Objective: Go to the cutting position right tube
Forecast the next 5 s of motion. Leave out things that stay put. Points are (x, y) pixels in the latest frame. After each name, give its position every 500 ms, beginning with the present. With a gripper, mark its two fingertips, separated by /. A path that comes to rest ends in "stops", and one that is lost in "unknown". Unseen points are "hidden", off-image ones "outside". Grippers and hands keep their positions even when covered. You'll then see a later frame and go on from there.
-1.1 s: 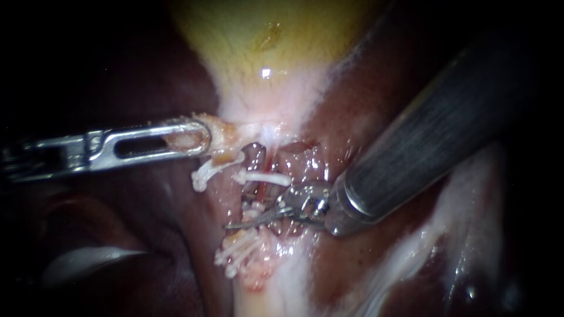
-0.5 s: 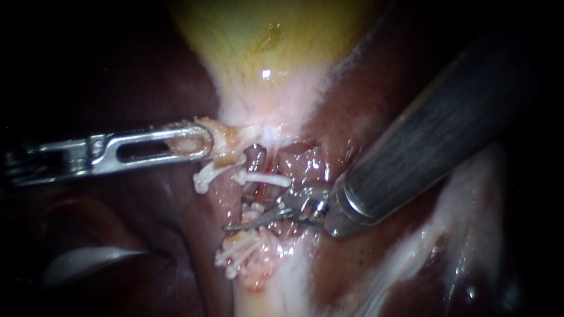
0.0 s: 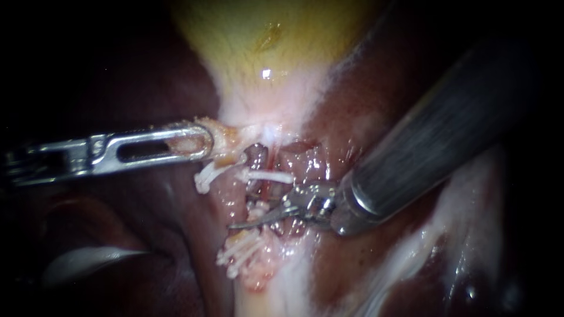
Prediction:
white surgical clip: (266, 176) (271, 173) (273, 174) (275, 175) (275, 176) (275, 177) (276, 178) stops
thin red artery: (269, 173) (273, 171) (276, 171) (278, 172) (279, 173) stops
right gripper: (228, 227)/(241, 195) (237, 224)/(252, 192) (248, 220)/(262, 188) (257, 216)/(270, 183) (261, 211)/(273, 179) (262, 207)/(273, 177) (263, 203)/(274, 176) (262, 205)/(273, 177) (254, 213)/(262, 185) (255, 219)/(258, 190) (259, 221)/(258, 192)

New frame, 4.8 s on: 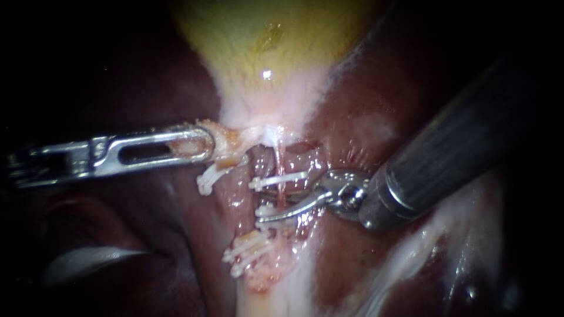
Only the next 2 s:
white surgical clip: (279, 180) (275, 179) (264, 177) (260, 174) (259, 175)
thin red artery: (281, 176) (277, 176) (265, 175) stops
right gripper: (258, 221)/(260, 192) (255, 220)/(251, 190) (236, 216)/(227, 185) (226, 211)/(219, 181) (226, 211)/(219, 181)

